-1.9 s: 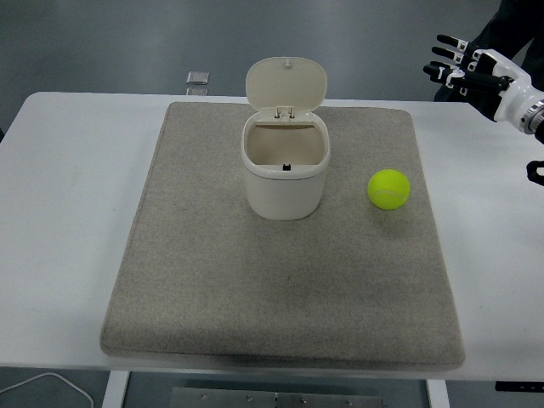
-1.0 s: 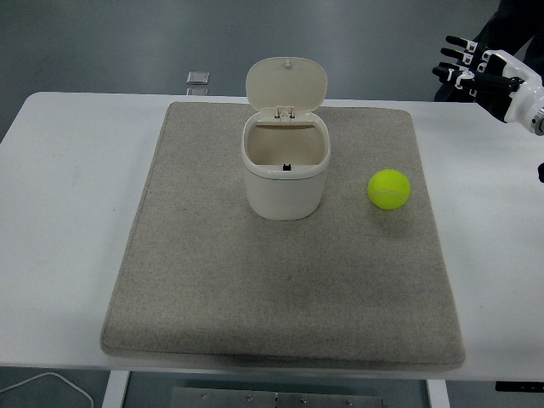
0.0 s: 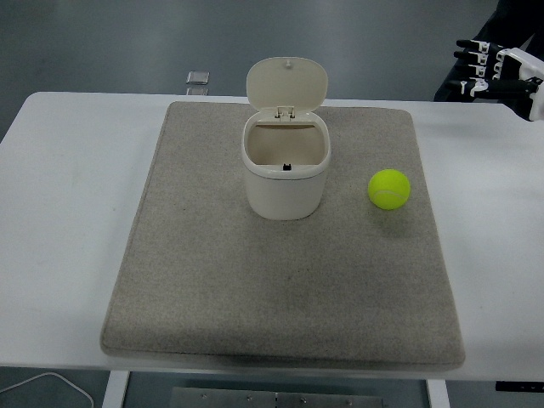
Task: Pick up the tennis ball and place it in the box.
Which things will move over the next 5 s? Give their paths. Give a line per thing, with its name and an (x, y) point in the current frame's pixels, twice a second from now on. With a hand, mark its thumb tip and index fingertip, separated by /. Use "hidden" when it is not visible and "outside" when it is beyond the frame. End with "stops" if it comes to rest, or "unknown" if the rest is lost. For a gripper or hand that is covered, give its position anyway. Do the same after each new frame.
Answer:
yellow-green tennis ball: (388, 190) (388, 190) (388, 190) (388, 190) (389, 190) (391, 191) (404, 192) (415, 194) stops
black and white robot hand: (445, 85)/(456, 43) (424, 122)/(418, 63) (408, 178)/(386, 118) (393, 207)/(368, 151) (388, 215)/(363, 161) (386, 213)/(366, 180) (384, 208)/(377, 195) (383, 199)/(373, 192) (385, 197)/(370, 184) (415, 192)/(387, 147) (429, 203)/(398, 146)

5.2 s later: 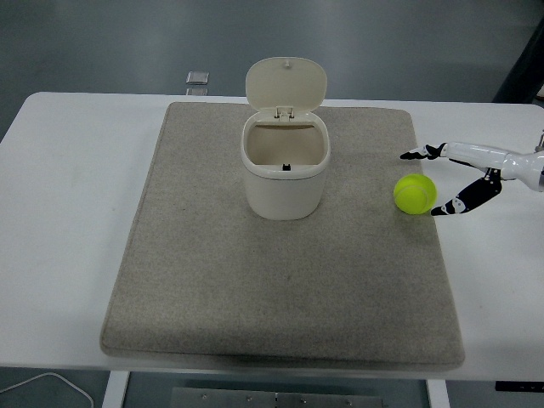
yellow-green tennis ball: (415, 194) (415, 194) (415, 194) (415, 194) (414, 194) (415, 194) (415, 195) (414, 195) (413, 195) (412, 187) (402, 154)
black and white robot hand: (431, 212)/(400, 156) (422, 217)/(393, 162) (418, 218)/(390, 166) (412, 217)/(387, 180) (408, 217)/(383, 184) (412, 219)/(384, 177) (420, 219)/(390, 168) (422, 217)/(394, 174) (420, 216)/(394, 180) (419, 208)/(393, 172) (411, 177)/(379, 138)

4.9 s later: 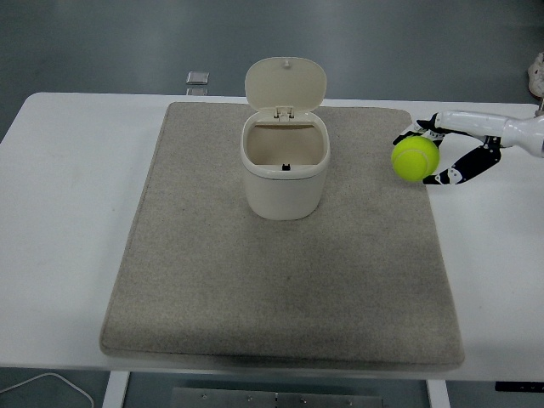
yellow-green tennis ball: (415, 158) (357, 138) (335, 129) (317, 127) (306, 128) (303, 127) (302, 126) (292, 161) stops
black and white robot hand: (422, 180)/(393, 143) (368, 163)/(331, 122) (345, 154)/(310, 113) (326, 152)/(293, 112) (314, 152)/(283, 112) (312, 151)/(280, 110) (311, 151)/(279, 110) (319, 162)/(280, 106) (386, 142)/(353, 85) (393, 91)/(389, 43) (392, 68)/(404, 46)

